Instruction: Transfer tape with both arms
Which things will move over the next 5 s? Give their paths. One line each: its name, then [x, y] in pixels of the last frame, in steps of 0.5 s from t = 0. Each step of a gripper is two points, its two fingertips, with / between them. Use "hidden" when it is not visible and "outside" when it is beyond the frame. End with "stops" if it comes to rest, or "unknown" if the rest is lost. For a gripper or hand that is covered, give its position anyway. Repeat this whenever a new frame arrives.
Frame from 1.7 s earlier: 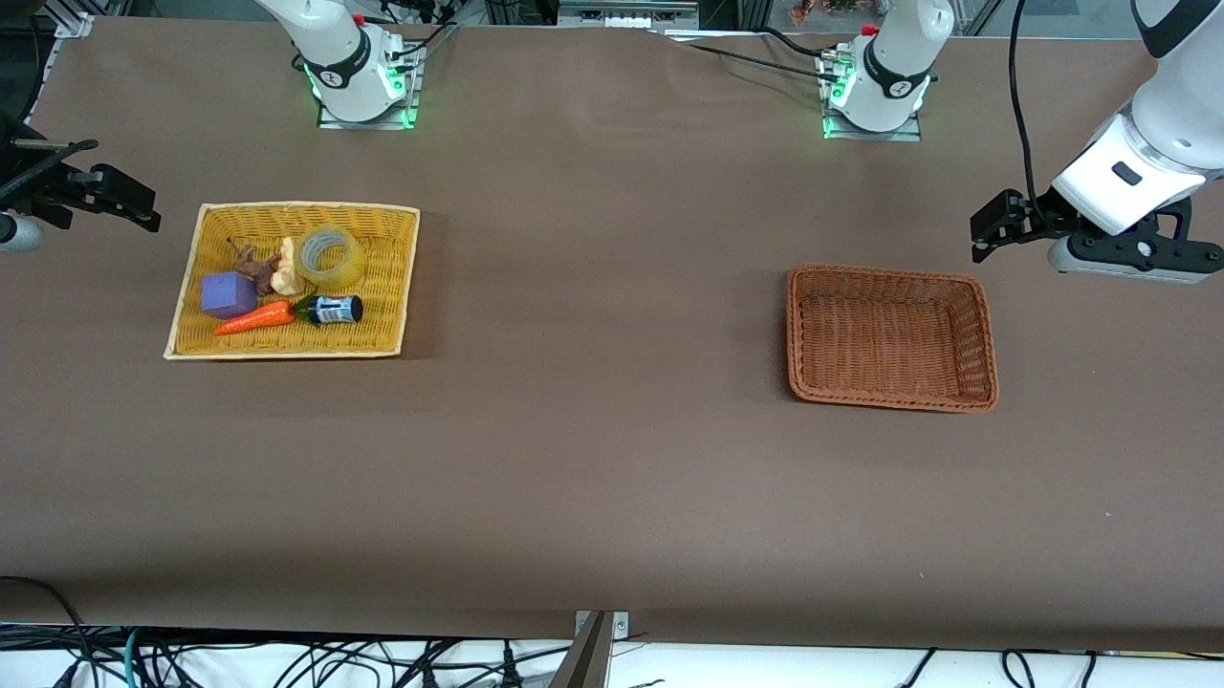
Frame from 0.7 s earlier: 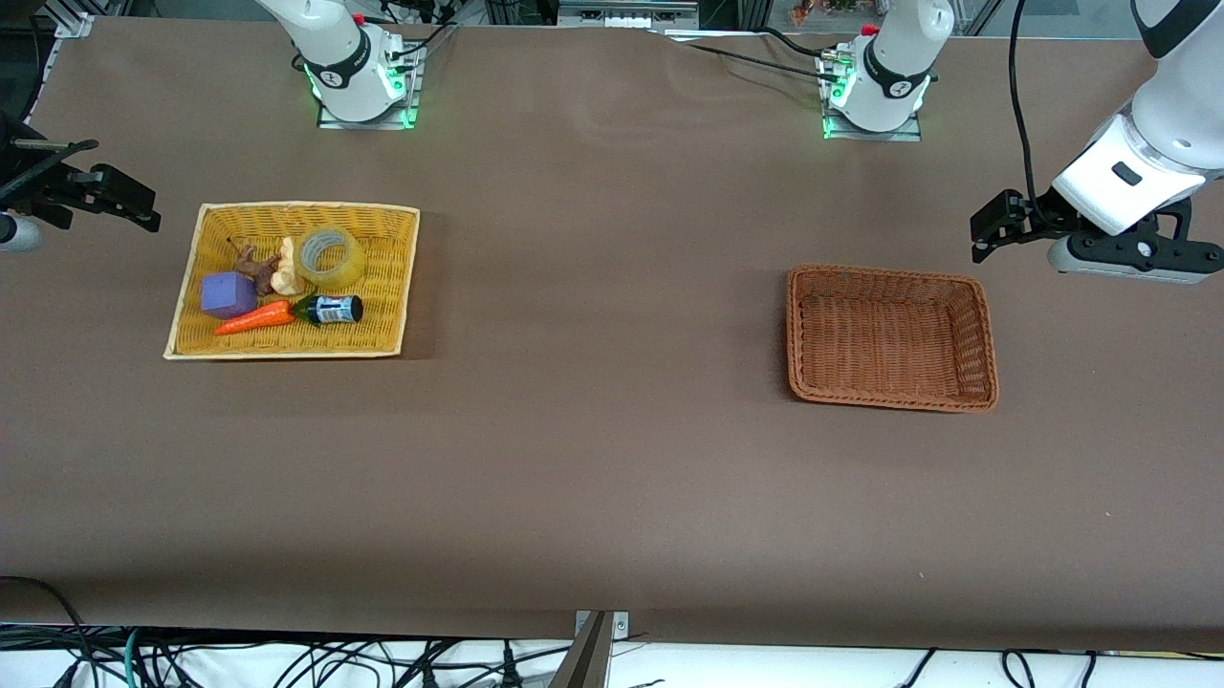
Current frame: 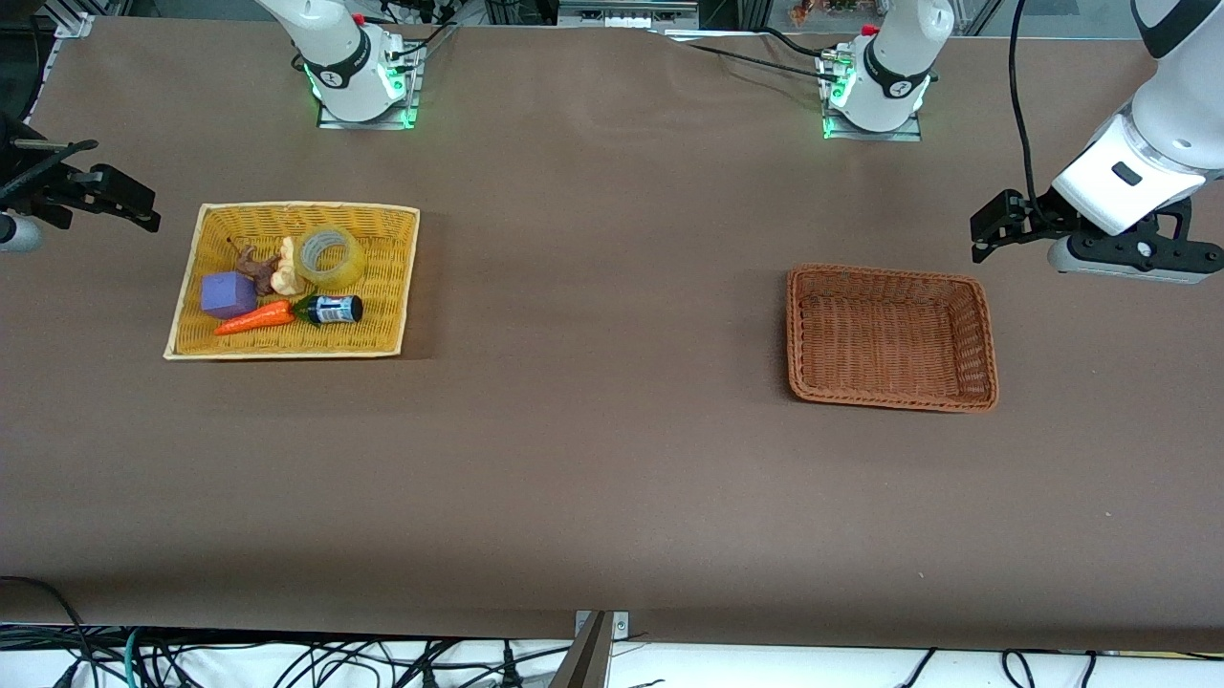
yellow tape roll: [331, 256] [331, 256] [331, 256] [331, 256] [331, 256] [331, 256] [331, 256] [331, 257] [332, 260] [358, 262] [418, 261]
robot's right gripper: [73, 221]/[154, 224] [72, 221]/[153, 225] [90, 235]/[168, 238] [210, 301]/[270, 304] [323, 265]/[374, 272] [329, 259]/[378, 265] [337, 259]/[385, 262] [326, 257]/[373, 260] [330, 253]/[375, 255] [349, 256]/[362, 257] [339, 247]/[351, 248]

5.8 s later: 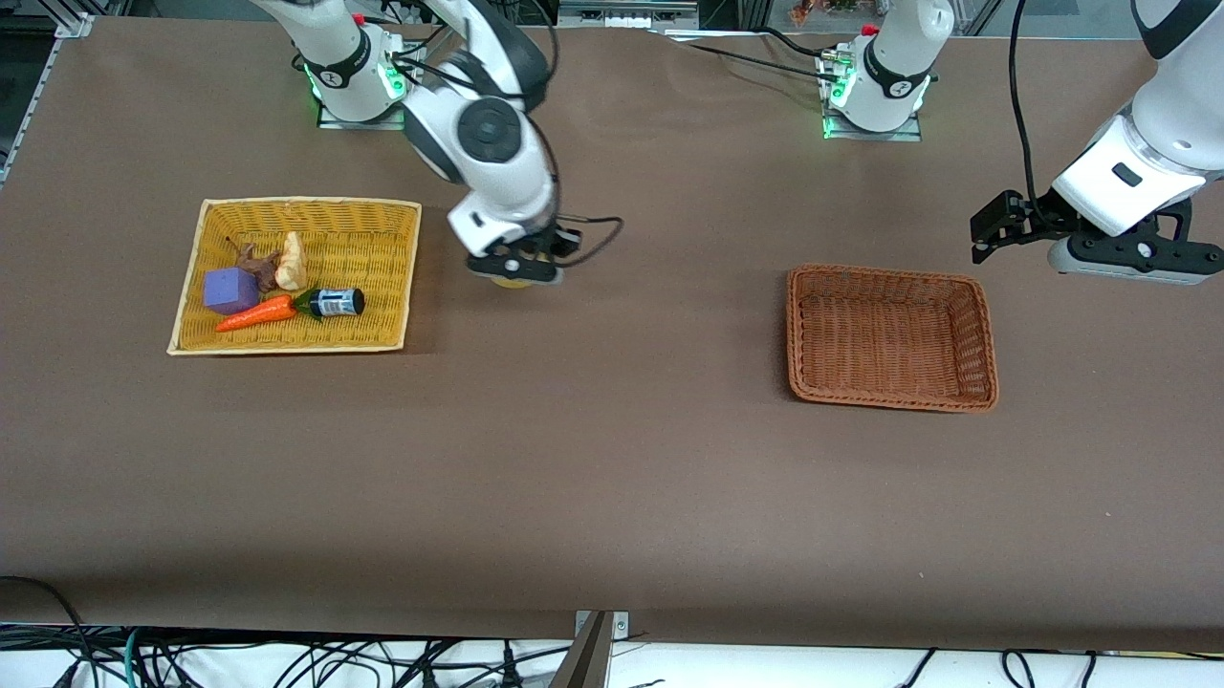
yellow tape roll: [513, 260] [585, 282] [595, 285] [595, 285] [595, 285] [595, 285] [595, 285] [595, 289] [596, 293] [689, 309] [804, 327]
robot's left gripper: [978, 256]/[1056, 265] [978, 256]/[1056, 265] [976, 257]/[1054, 266] [959, 261]/[1035, 272] [861, 251]/[926, 270] [712, 291]/[768, 303] [603, 271]/[655, 273] [598, 282]/[639, 285] [615, 289]/[626, 290] [668, 299]/[681, 299] [843, 335]/[856, 339]
robot's right gripper: [534, 256]/[547, 258] [613, 283]/[624, 286] [611, 291]/[630, 295] [585, 287]/[635, 297] [442, 317]/[506, 318] [210, 343]/[281, 335] [81, 272]/[164, 274] [70, 246]/[151, 244] [76, 256]/[156, 253] stops

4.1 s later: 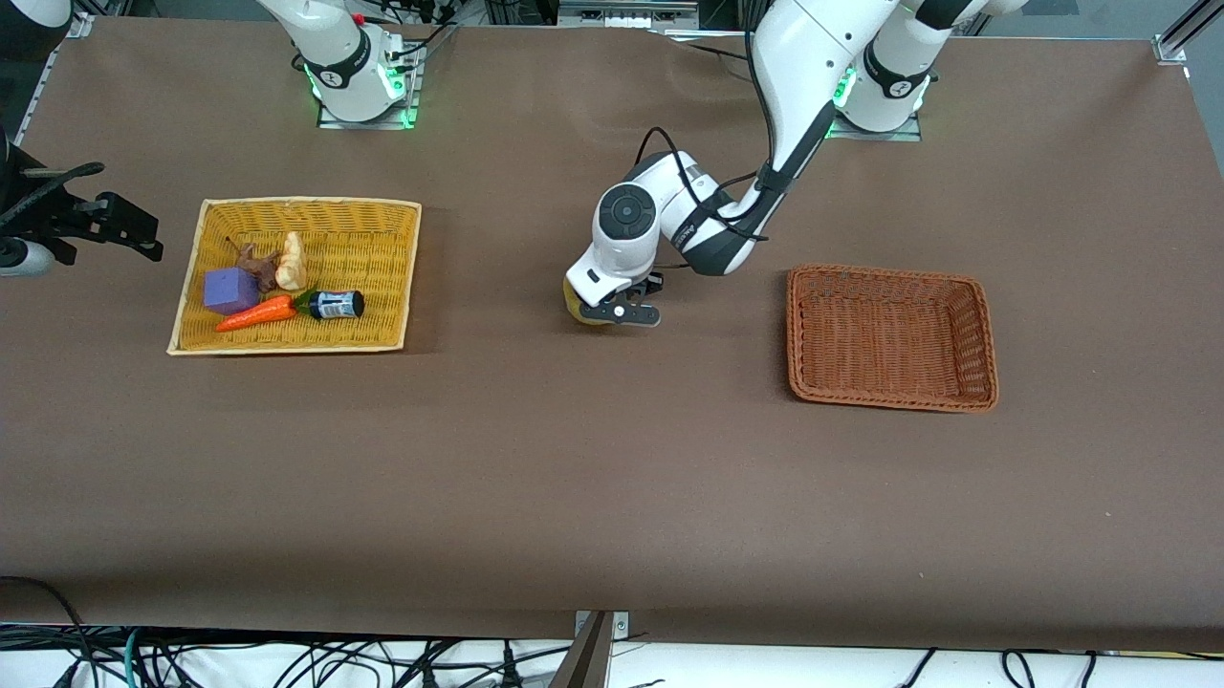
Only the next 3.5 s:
yellow tape roll: [597, 294] [726, 315] [814, 328] [843, 330] [853, 334] stops
robot's left gripper: [616, 292]/[627, 293] [714, 304]/[727, 304] [863, 333]/[877, 337] [866, 329]/[896, 338] [846, 316]/[906, 339] [930, 264]/[1006, 283] [972, 252]/[1050, 265] [971, 239]/[1045, 252]

